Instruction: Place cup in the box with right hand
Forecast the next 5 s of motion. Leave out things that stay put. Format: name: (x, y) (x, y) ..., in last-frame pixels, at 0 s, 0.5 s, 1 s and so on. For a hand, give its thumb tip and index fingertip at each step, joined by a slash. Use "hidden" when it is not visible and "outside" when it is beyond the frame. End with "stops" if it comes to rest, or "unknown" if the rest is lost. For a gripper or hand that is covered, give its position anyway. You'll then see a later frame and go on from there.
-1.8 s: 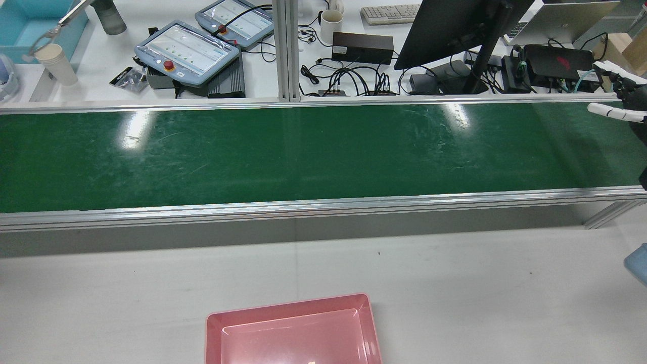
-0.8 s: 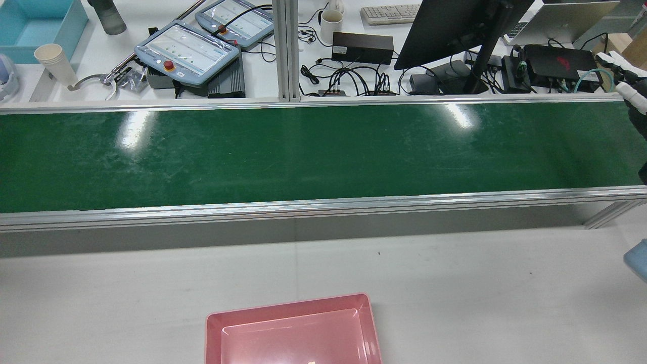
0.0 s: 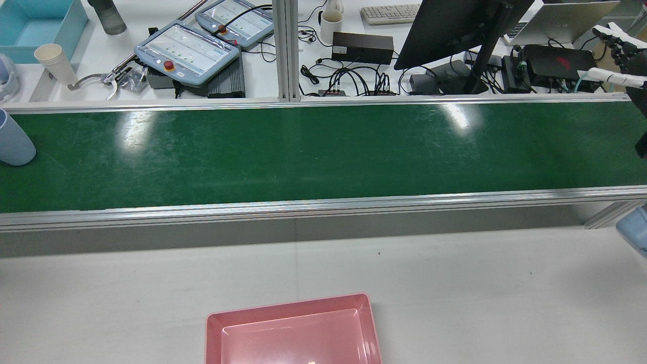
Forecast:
light blue plastic cup: (7, 136) (44, 134) (92, 133) (130, 131) (170, 130) (205, 129) (253, 128) (306, 127) (353, 125) (394, 124) (435, 123)
right robot hand: (580, 74)/(593, 28) (579, 74)/(584, 26) (574, 91)/(572, 45) (572, 96)/(569, 50) (571, 99)/(568, 53) (575, 101)/(570, 56) (573, 108)/(567, 67) (562, 119)/(556, 79) (558, 119)/(551, 81) (555, 120)/(547, 81) (551, 121)/(543, 82)

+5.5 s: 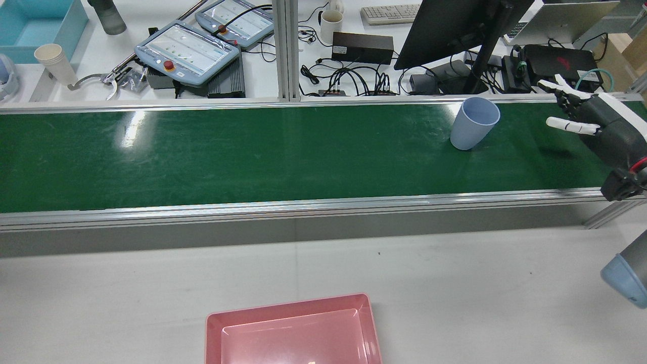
light blue plastic cup: (474, 122) (496, 122) (515, 121) (534, 119) (543, 123) (483, 160) (423, 197) (368, 237) (344, 289) (319, 333) (310, 348)
right robot hand: (548, 121)/(539, 82) (541, 126)/(531, 86) (537, 126)/(527, 90) (533, 123)/(525, 93) (523, 126)/(515, 100) (464, 170)/(448, 134) (406, 214)/(382, 168) (353, 261)/(322, 203) (330, 319)/(298, 240) (315, 359)/(282, 265) (327, 325)/(295, 235)

